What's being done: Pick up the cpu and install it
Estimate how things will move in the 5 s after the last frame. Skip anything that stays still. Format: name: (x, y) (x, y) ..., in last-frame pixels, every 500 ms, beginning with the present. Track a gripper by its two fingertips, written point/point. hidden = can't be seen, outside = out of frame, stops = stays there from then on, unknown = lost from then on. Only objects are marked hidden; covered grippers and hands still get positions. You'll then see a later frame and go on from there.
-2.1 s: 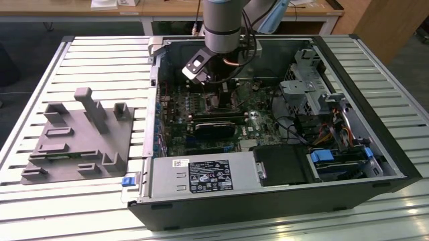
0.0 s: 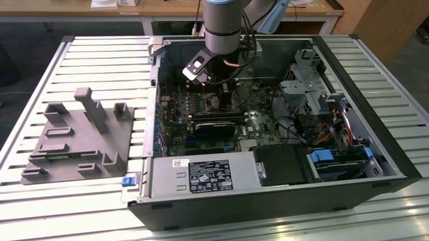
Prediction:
gripper: (222, 113)/(220, 100) (222, 113)/(220, 100) (222, 112)/(220, 99) (222, 112)/(220, 99) (223, 110)/(220, 97) (223, 108)/(220, 97) (222, 106)/(221, 101) stops

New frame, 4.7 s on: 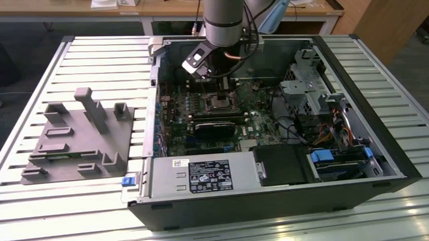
gripper: (222, 103)/(222, 103) (222, 103)/(222, 102) (222, 102)/(222, 102) (222, 102)/(222, 102) (222, 102)/(222, 102) (222, 101)/(222, 100) (222, 99)/(222, 99) (222, 99)/(222, 98) stops

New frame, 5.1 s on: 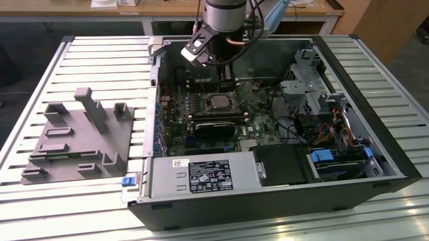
gripper: (223, 96)/(223, 96) (223, 96)/(223, 96) (224, 94)/(224, 94) (225, 94)/(225, 94) (229, 94)/(229, 94) (232, 92)/(232, 91) (234, 91)/(234, 91) (238, 91)/(238, 90) (241, 90)/(241, 90) (244, 90)/(244, 90) (247, 90)/(247, 90)

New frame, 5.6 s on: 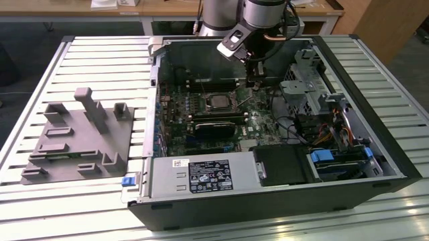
gripper: (249, 90)/(249, 90) (250, 90)/(250, 90) (251, 90)/(251, 90) (253, 90)/(253, 89) (255, 89)/(254, 89) (257, 89)/(257, 89) (258, 90)/(257, 90) (257, 91)/(257, 91) stops

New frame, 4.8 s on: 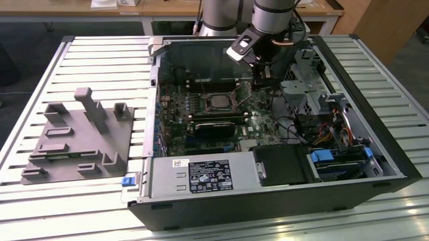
metal CPU socket cover frame: (243, 93) (241, 92) (240, 92) (239, 91) (237, 91) (235, 91) (234, 91) (232, 91) (231, 91) (228, 94) (225, 97)
gripper: (255, 92)/(254, 92) (253, 92)/(253, 92) (250, 92)/(250, 92) (247, 93)/(247, 92) (243, 93)/(243, 93) (240, 93)/(240, 93) (238, 94)/(238, 93) (236, 94)/(236, 94) (234, 95)/(234, 94) stops

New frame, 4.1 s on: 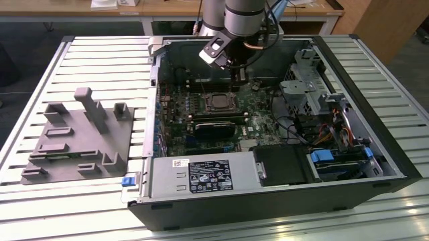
metal CPU socket cover frame: (231, 91) (227, 94) (224, 98) (221, 101) stops
gripper: (234, 95)/(234, 94) (233, 95)/(233, 95) (231, 95)/(231, 95) (228, 95)/(228, 95) (226, 95)/(226, 95) (224, 95)/(224, 95) (222, 96)/(222, 95) stops

